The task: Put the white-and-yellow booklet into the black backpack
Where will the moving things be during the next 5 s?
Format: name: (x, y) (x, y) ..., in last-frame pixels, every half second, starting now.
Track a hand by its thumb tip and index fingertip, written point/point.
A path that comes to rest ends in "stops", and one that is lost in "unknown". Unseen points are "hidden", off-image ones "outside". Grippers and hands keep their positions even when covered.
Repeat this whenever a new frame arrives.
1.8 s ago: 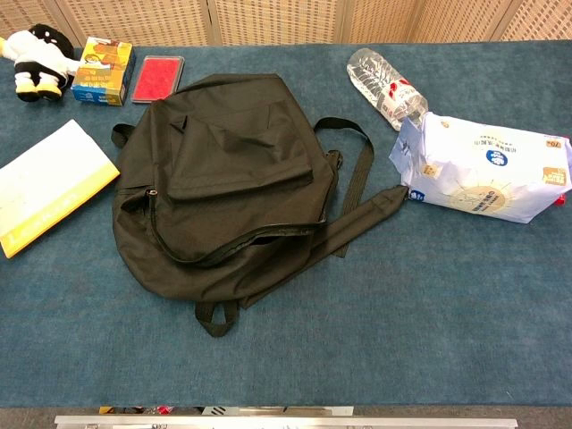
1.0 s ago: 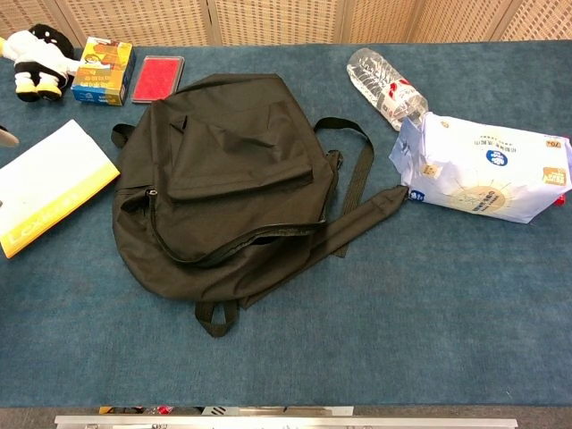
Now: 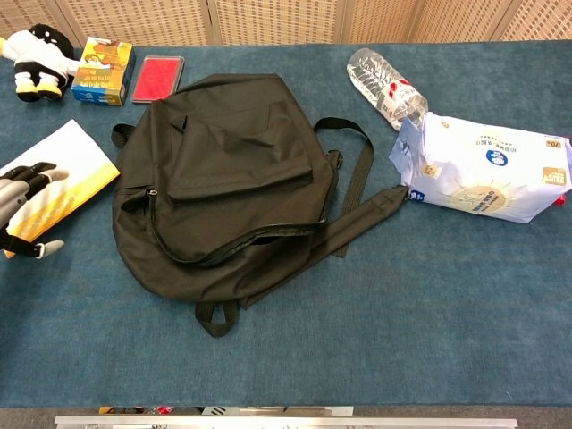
white-and-yellow booklet: (49, 185) (49, 185) (47, 181) (47, 181) (47, 182) (47, 182) (45, 173) (37, 157) (31, 148) (29, 146) (25, 139)
left hand: (62, 244)/(67, 174) (41, 244)/(51, 173) outside (55, 233)/(62, 165) (55, 228)/(61, 164) (54, 224)/(61, 165) (51, 213)/(56, 159) (34, 188)/(42, 162) (17, 178)/(21, 165) (13, 174)/(11, 162) (10, 162)/(4, 147)

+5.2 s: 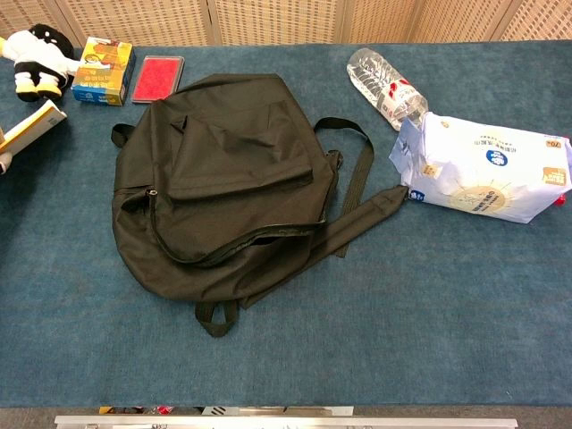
white-and-yellow booklet: (23, 134) (27, 114) (42, 118) (55, 129) (57, 137) (52, 135) (50, 134) (47, 130) (49, 123) (55, 125) (76, 140)
black backpack: (228, 192) (228, 192) (228, 192) (228, 192) (228, 192) (228, 192) (228, 192) (227, 192) (225, 185) (223, 177) (221, 169)
left hand: (9, 155)/(3, 139) outside outside (3, 133)/(0, 113) (2, 144)/(0, 122) outside outside outside outside outside (27, 153)/(27, 136)
right hand: outside outside (521, 133)/(504, 70) (375, 197)/(341, 137) (289, 243)/(256, 191) (251, 236)/(230, 193) (240, 199)/(228, 173) (230, 155)/(227, 145) (250, 103)/(253, 93) (251, 74)/(259, 62) (239, 56)/(250, 47)

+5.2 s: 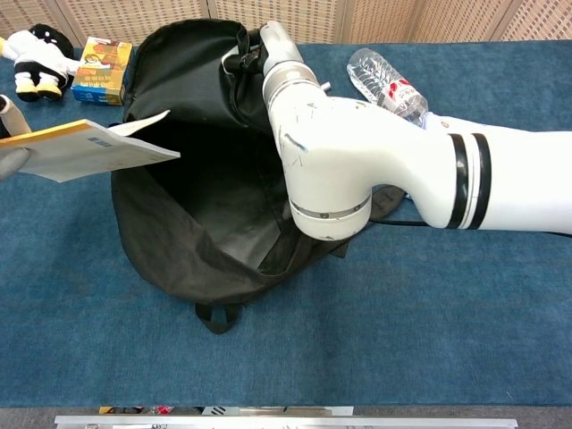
white-and-yellow booklet: (85, 147) (103, 146) (128, 142) (155, 137) (170, 139) (182, 150) (195, 155) (196, 150) (201, 151) (211, 149) (221, 152)
black backpack: (220, 166) (216, 157) (214, 155) (213, 155) (212, 154) (210, 152) (209, 152) (208, 150) stops
left hand: (27, 153)/(27, 136) (69, 154)/(70, 140) (96, 146)/(98, 132) (124, 141)/(126, 127) (143, 159)/(144, 146) (153, 180)/(154, 167) (166, 171)/(168, 158) (172, 163)/(173, 151) (177, 165)/(177, 153) (188, 158)/(188, 146) (195, 158)/(193, 147)
right hand: (234, 49)/(247, 40) (224, 33)/(238, 27) (221, 32)/(236, 26) (220, 32)/(235, 26) (220, 32)/(234, 26) (217, 34)/(231, 28) (212, 37)/(227, 30) (209, 30)/(224, 24) (206, 23)/(223, 18) stops

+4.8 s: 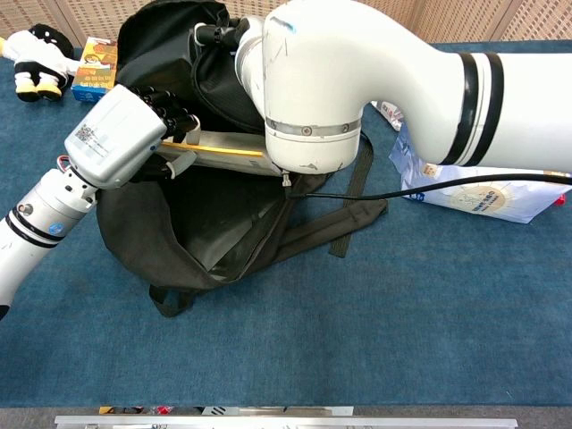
white-and-yellow booklet: (219, 150) (223, 156) (231, 162) (236, 161) (229, 157) (220, 161) (222, 172) (222, 173) (220, 174) stops
black backpack: (206, 147) (206, 147) (210, 146) (212, 144) (212, 143) (212, 143) (212, 145) (214, 148) (214, 164) (217, 172) (219, 173)
left hand: (195, 155)/(193, 143) (196, 164)/(194, 153) (209, 174)/(207, 162) (215, 172)/(213, 158) (202, 172)/(198, 155) (174, 173)/(170, 147) (121, 169)/(120, 131) (71, 165)/(69, 122) (21, 183)/(22, 113) stops
right hand: (204, 24)/(221, 19) (202, 22)/(219, 17) (198, 21)/(215, 15) (195, 22)/(213, 17) (196, 21)/(214, 15) (198, 19)/(215, 14) (198, 22)/(215, 17) (206, 31)/(222, 23) (209, 70)/(207, 59) (164, 138)/(159, 107) (169, 155)/(174, 97)

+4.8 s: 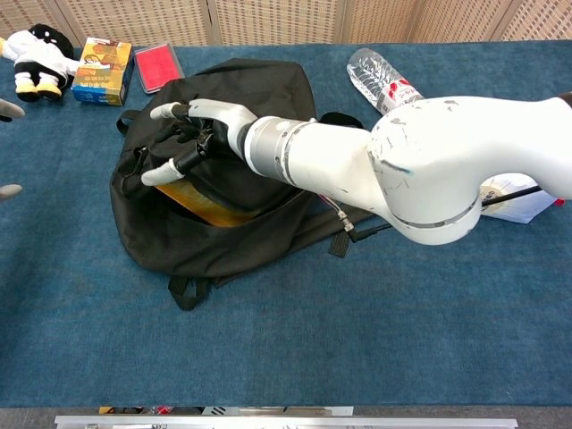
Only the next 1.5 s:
left hand: (21, 188)/(24, 114) (17, 181)/(18, 109) (14, 176)/(14, 105) outside
right hand: (143, 180)/(152, 114) (220, 106)/(218, 61) (334, 59)/(326, 34) (494, 75)/(488, 69)

